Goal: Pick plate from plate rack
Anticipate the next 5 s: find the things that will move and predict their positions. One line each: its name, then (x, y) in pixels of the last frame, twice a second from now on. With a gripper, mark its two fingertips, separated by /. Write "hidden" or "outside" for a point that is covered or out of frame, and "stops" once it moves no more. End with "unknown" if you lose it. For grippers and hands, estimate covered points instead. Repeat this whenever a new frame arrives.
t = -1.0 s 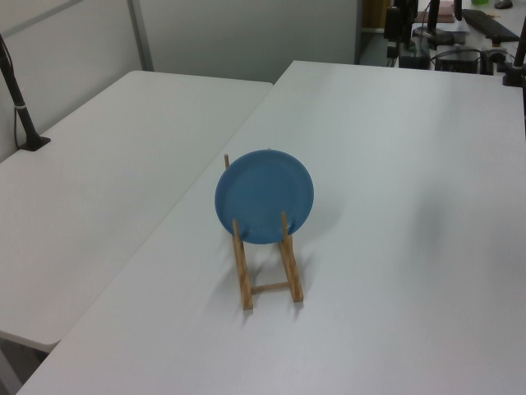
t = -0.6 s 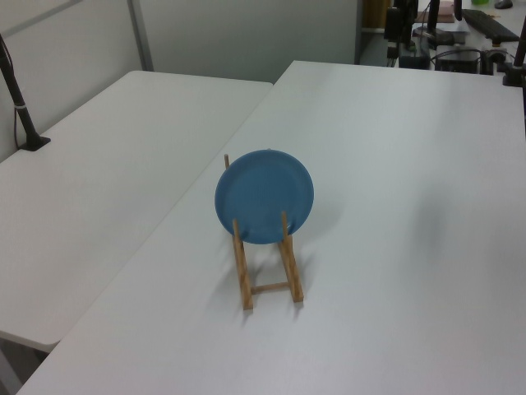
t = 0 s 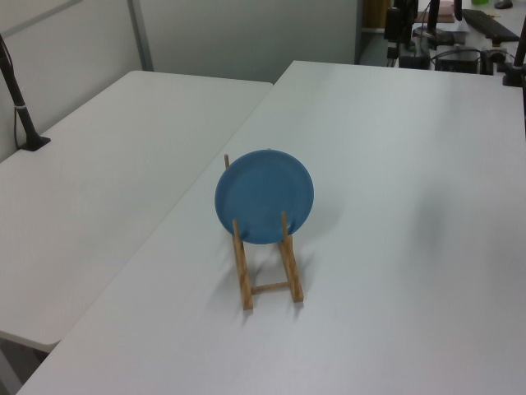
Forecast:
gripper: (405, 44)/(393, 58) (403, 46)/(392, 61) (383, 58)/(375, 76) (347, 92)/(334, 116) (324, 132)/(308, 159) (304, 159)/(293, 175) (301, 163)/(291, 179) (298, 155)/(287, 170) (296, 155)/(288, 168) (294, 164)/(289, 171) (296, 159)/(286, 174)

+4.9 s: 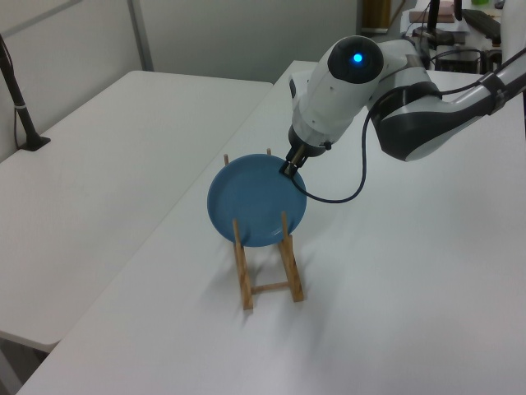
blue plate: (256, 200) (256, 200) (256, 200) (258, 199) (258, 176) (259, 142) (293, 119) (343, 122) (396, 161) (422, 193) (428, 204)
gripper: (295, 160)/(287, 173) (294, 160)/(286, 173) (292, 163)/(287, 171) (291, 164)/(289, 167) (291, 150)/(290, 153) (295, 111)/(293, 113) (313, 83)/(312, 85) (355, 85)/(354, 86) (387, 132)/(388, 133) (398, 172)/(400, 173) (395, 175)/(402, 179)

